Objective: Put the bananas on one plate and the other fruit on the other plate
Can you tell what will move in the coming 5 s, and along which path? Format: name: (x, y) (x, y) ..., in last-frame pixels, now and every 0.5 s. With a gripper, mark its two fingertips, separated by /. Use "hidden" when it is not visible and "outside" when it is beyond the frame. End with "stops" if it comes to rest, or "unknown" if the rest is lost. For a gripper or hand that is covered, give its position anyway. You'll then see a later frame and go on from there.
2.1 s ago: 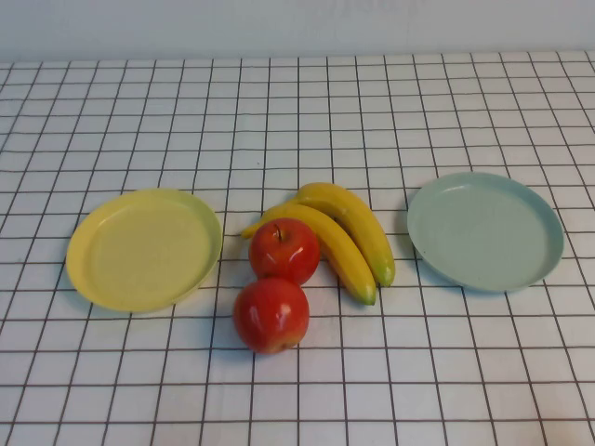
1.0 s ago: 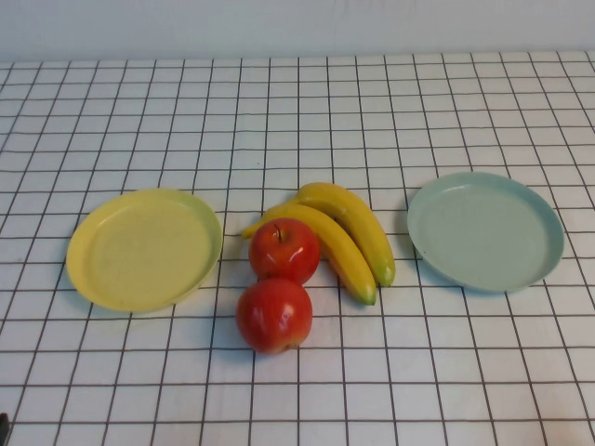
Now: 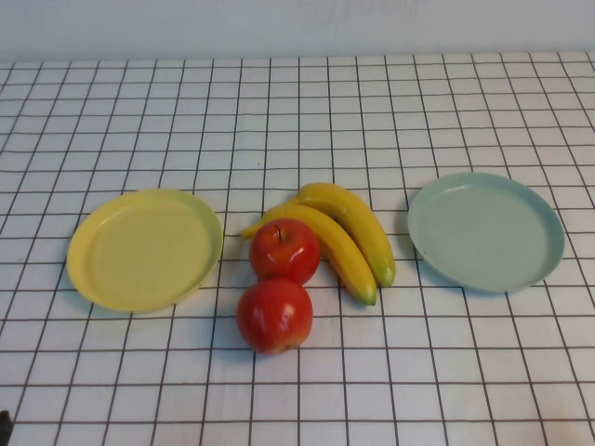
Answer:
red apple: (274, 315) (274, 315) (274, 315) (274, 315) (274, 315) (274, 315) (278, 314) (285, 312) (285, 306) (274, 295) (209, 235)
robot's left gripper: outside outside outside (30, 282)/(40, 284) (165, 237)/(222, 255) (214, 274)/(268, 292) (257, 291)/(307, 316) (267, 285)/(311, 318) (282, 273)/(325, 305) (273, 270)/(313, 300) (183, 179)/(229, 204)

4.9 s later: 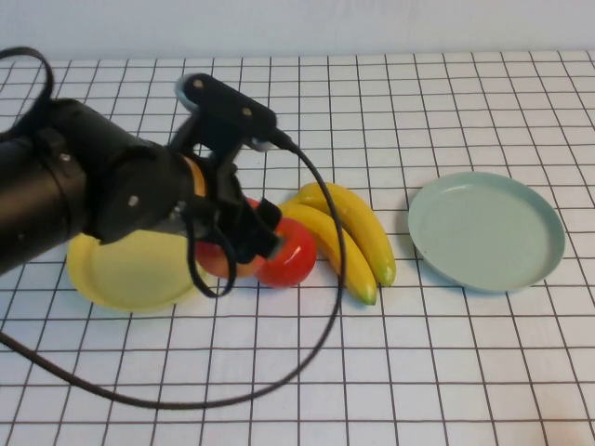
red apple: (232, 238) (117, 226) (120, 230) (108, 232) (95, 234) stops
red apple with stem: (282, 253) (281, 252) (281, 252) (281, 251) (281, 250) (281, 248) (280, 245) (280, 242) (265, 238) (128, 187) (179, 234)
robot's left gripper: (222, 200)/(267, 229) (103, 194)/(150, 204) (107, 200)/(152, 210) (92, 172)/(152, 185) (236, 160)/(290, 180) (269, 219)/(315, 248) (264, 217)/(307, 249) (267, 219)/(310, 249) (254, 211)/(295, 237) (114, 155)/(167, 177) (148, 199)/(201, 221)

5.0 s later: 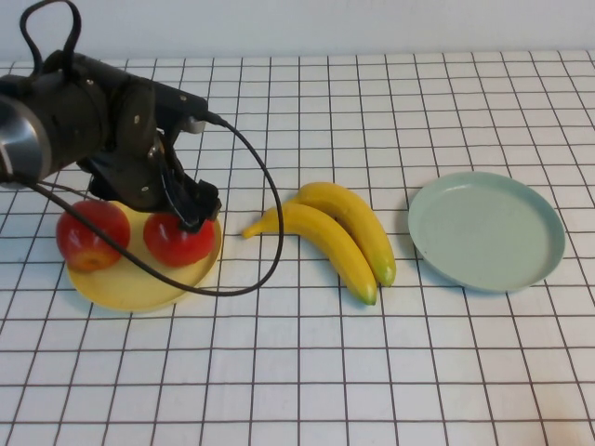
red apple with stem: (179, 234) (175, 214) (173, 211) (173, 233) (173, 254) (168, 258) stops
robot's left gripper: (148, 199)/(201, 221) (139, 134)/(200, 154) (105, 185)/(106, 185) outside outside outside stops

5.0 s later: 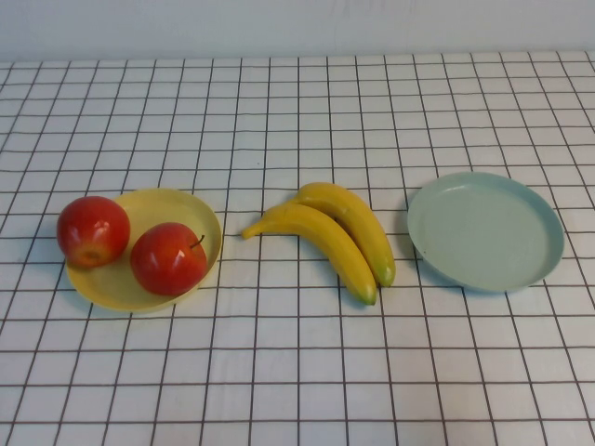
yellow banana: (323, 242) (323, 242) (323, 242) (321, 244) (378, 196) (461, 185) (491, 205) (493, 213) stops
yellow banana: (352, 221) (352, 221) (352, 221) (356, 220) (358, 219) (358, 219) (358, 219) (360, 214) (372, 185) (399, 171) (466, 214)
robot's right gripper: outside (531, 221)/(531, 221) (351, 226)/(370, 208) (329, 266)/(354, 241) (347, 203)/(370, 189) (495, 225)/(522, 220) (472, 211)/(510, 204) (350, 223)/(380, 203) (359, 242)/(383, 223) (409, 197)/(434, 185) (461, 237)/(494, 226)

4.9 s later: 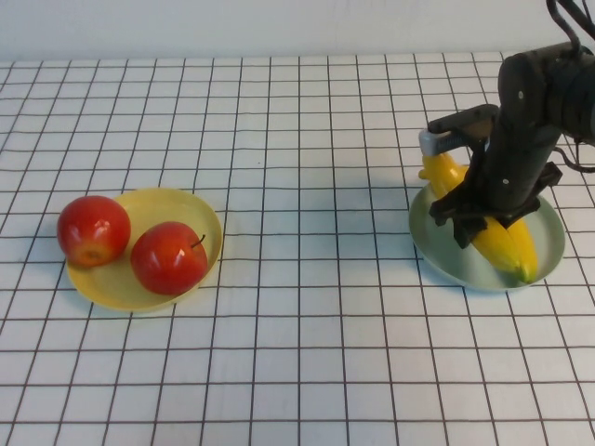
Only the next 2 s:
yellow banana: (469, 210) (454, 230) stops
robot's right gripper: (462, 240)/(489, 230) (453, 181)/(476, 176) (569, 146)/(569, 146) outside outside

